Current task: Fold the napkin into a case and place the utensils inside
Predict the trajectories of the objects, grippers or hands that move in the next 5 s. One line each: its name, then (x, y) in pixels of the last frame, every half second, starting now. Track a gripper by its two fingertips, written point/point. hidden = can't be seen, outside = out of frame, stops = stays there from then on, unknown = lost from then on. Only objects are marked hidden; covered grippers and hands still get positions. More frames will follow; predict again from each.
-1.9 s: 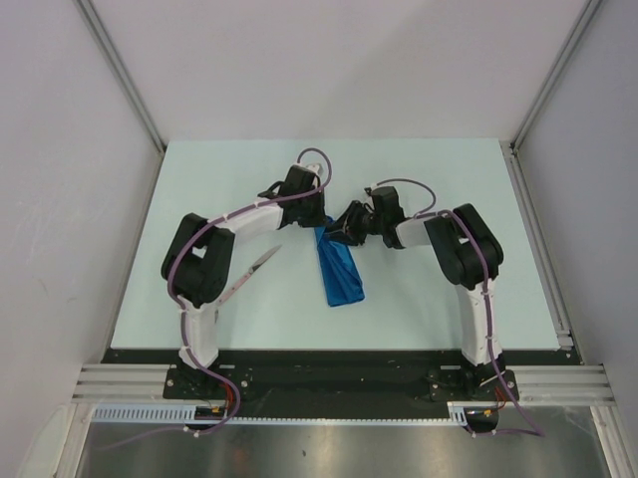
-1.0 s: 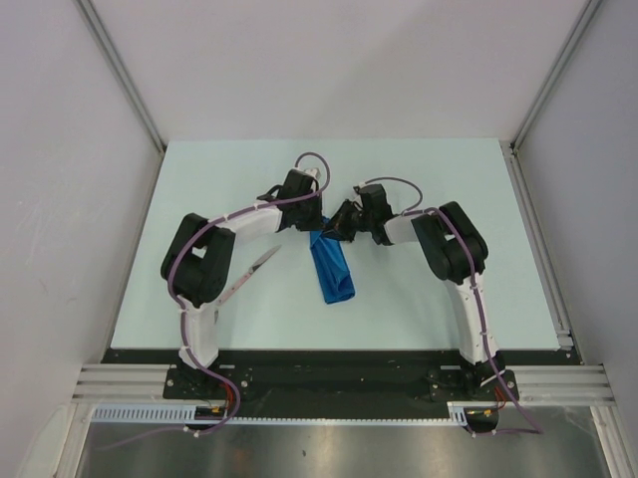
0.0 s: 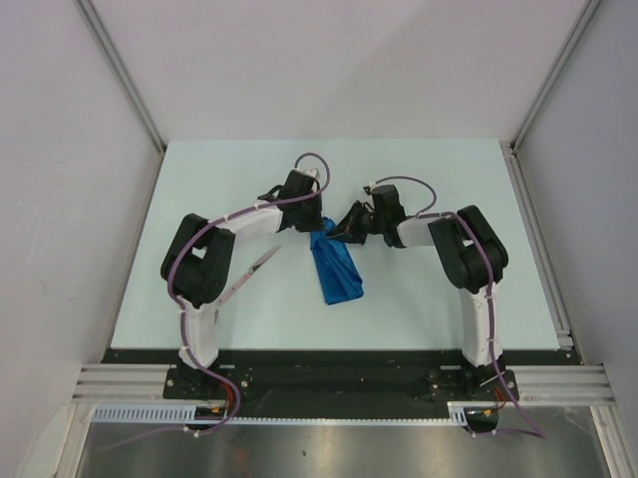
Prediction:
robot's left gripper: (324, 229)/(324, 229) (324, 229)/(324, 229) (319, 227)/(319, 227) (309, 228)/(328, 224) (302, 261)/(308, 259) (309, 279)/(313, 278) (309, 287)/(314, 284) (313, 287)/(317, 285) (317, 288)/(320, 286) (320, 288)/(321, 287) (322, 287)/(322, 287)
robot's right gripper: (328, 236)/(328, 236) (322, 230)/(322, 230) (317, 228)/(318, 229) (329, 232)/(333, 237) (355, 263)/(358, 264) (353, 259)/(370, 259) (335, 273)/(357, 263) (341, 278)/(354, 270) (343, 277)/(350, 273) (342, 274)/(342, 274) (328, 280)/(328, 280)

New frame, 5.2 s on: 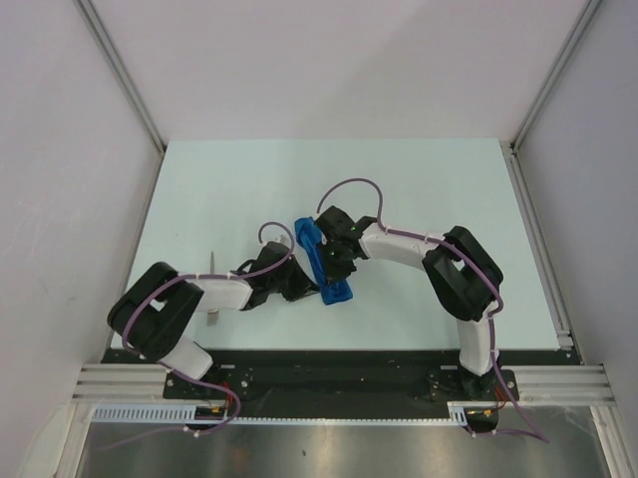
robot's left gripper: (319, 288)/(319, 288) (319, 251)/(320, 251) (321, 256)/(322, 256) (323, 253)/(323, 253) (323, 251)/(324, 250) (322, 249)/(324, 248) (316, 238)/(323, 236) (319, 235)/(322, 233) (314, 228)/(320, 225) (264, 214)/(275, 207) (258, 236)/(269, 228)
robot's right gripper: (328, 284)/(328, 284) (324, 283)/(329, 283) (322, 279)/(338, 279) (318, 271)/(321, 272) (314, 288)/(317, 289) (319, 295)/(322, 297) (321, 278)/(326, 279) (321, 262)/(326, 264) (318, 270)/(324, 271) (321, 271)/(340, 266) (314, 278)/(333, 269)

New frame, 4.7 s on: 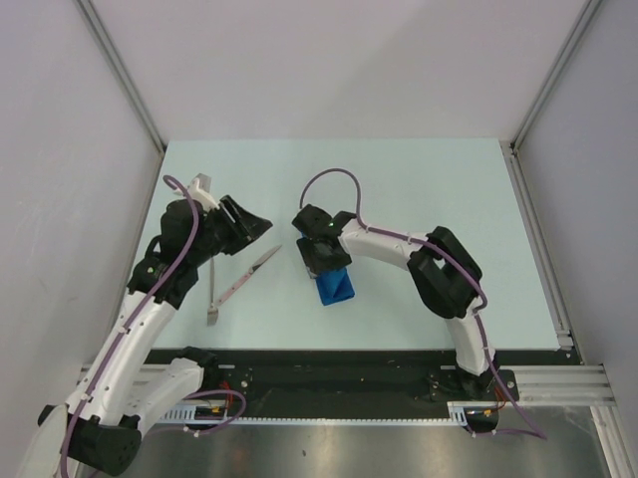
blue napkin: (327, 261) (327, 261) (328, 260) (329, 259) (334, 258) (340, 258) (356, 262) (360, 264) (362, 266) (358, 265) (340, 246)
robot's left gripper: (258, 230)/(269, 222) (258, 236)/(270, 229) (259, 240)/(271, 233) (262, 240)/(274, 233) (267, 242)/(279, 234) (277, 240)/(288, 233) (333, 253)/(341, 251) (366, 235)/(369, 234) (363, 235)/(375, 233) (329, 236)/(344, 235) (257, 253)/(276, 246)
robot's right gripper: (318, 276)/(337, 268) (308, 279)/(327, 270) (314, 275)/(325, 271) (324, 269)/(324, 269) (326, 248)/(326, 248) (347, 265)/(347, 265) (374, 273)/(386, 280) (365, 288)/(368, 289) (367, 298)/(372, 299) (368, 303)/(375, 304) (315, 281)/(319, 283)

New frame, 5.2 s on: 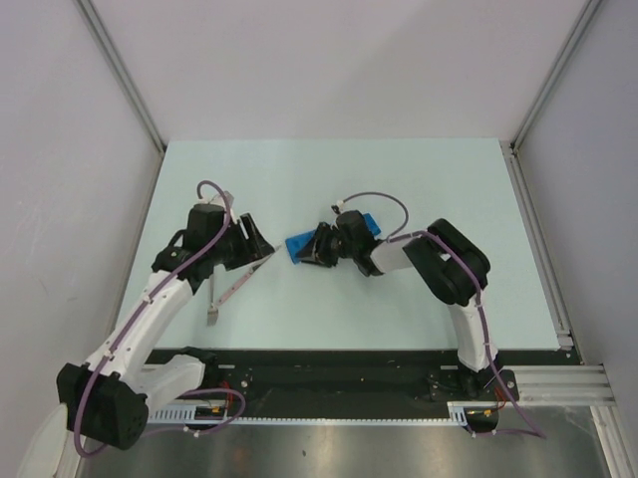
pink-handled knife: (248, 276) (248, 276) (248, 274) (253, 270) (265, 267) (278, 264) (307, 261) (313, 272) (313, 273) (310, 272) (306, 271)
robot's left gripper: (252, 257)/(271, 249) (233, 273)/(256, 268) (230, 277)/(251, 279) (246, 276)/(246, 276) (260, 267)/(260, 267) (270, 269)/(272, 267) (270, 254)/(285, 247) (278, 252)/(285, 250) (279, 249)/(281, 248) stops
robot's right gripper: (297, 256)/(303, 259) (311, 250)/(333, 254) (338, 280)/(358, 279) (329, 285)/(349, 284) (275, 294)/(287, 286) (282, 289)/(282, 289) (323, 290)/(323, 290) (329, 300)/(329, 299) (329, 300)/(329, 300) (327, 296)/(330, 293) (307, 283)/(319, 268)

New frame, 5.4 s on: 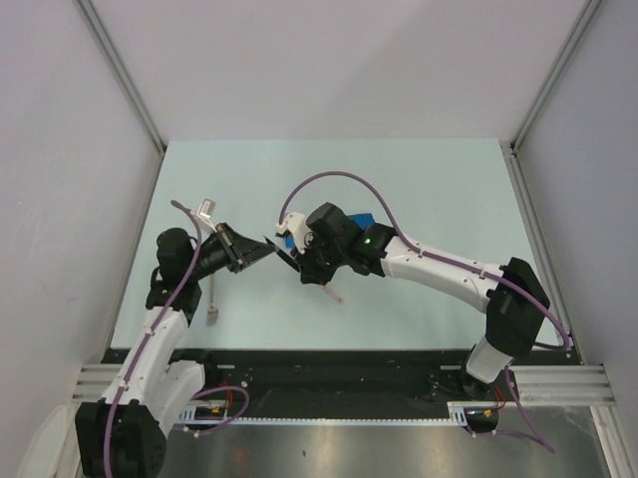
pink-handled knife: (304, 270) (317, 269) (319, 273) (313, 264) (306, 253) (298, 242) (285, 232) (286, 230) (284, 228) (284, 228) (293, 230)
robot's left gripper: (274, 247)/(274, 247) (263, 254)/(272, 247) (283, 262)/(287, 260) (286, 260)/(286, 260) (287, 261)/(287, 261) (268, 235)/(268, 235) (257, 226)/(257, 226) (259, 228)/(259, 228) (259, 225)/(259, 225) (264, 227)/(264, 227) (276, 228)/(276, 228)
robot's right gripper: (306, 277)/(306, 277) (322, 275)/(323, 274) (324, 279)/(325, 277) (324, 280)/(324, 278) (324, 281)/(325, 274) (363, 220)/(390, 213) (388, 218)/(393, 219) (387, 219)/(387, 219) (384, 217)/(384, 217) (380, 221)/(380, 221) (377, 218)/(377, 218)

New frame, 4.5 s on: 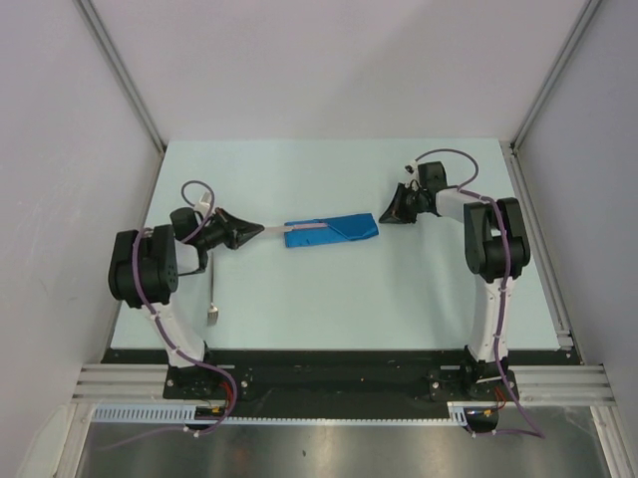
pink-handled knife: (284, 228) (293, 230) (308, 229) (319, 228) (323, 229) (328, 229) stops
robot's left gripper: (263, 226)/(263, 226) (275, 228)/(275, 228) (287, 228)/(287, 228) (294, 228)/(294, 228) (297, 233)/(298, 229) (286, 228)/(297, 213) (291, 232)/(310, 218) (265, 226)/(289, 216) (257, 245)/(273, 239) (233, 248)/(252, 238) (236, 254)/(255, 243)
robot's right gripper: (381, 221)/(381, 221) (378, 218)/(378, 218) (376, 218)/(376, 218) (376, 217)/(376, 217) (375, 217)/(375, 217) (375, 217)/(375, 217) (375, 217)/(375, 217) (376, 215)/(377, 216) (380, 212)/(383, 213) (326, 232)/(326, 232) (326, 231)/(326, 231)

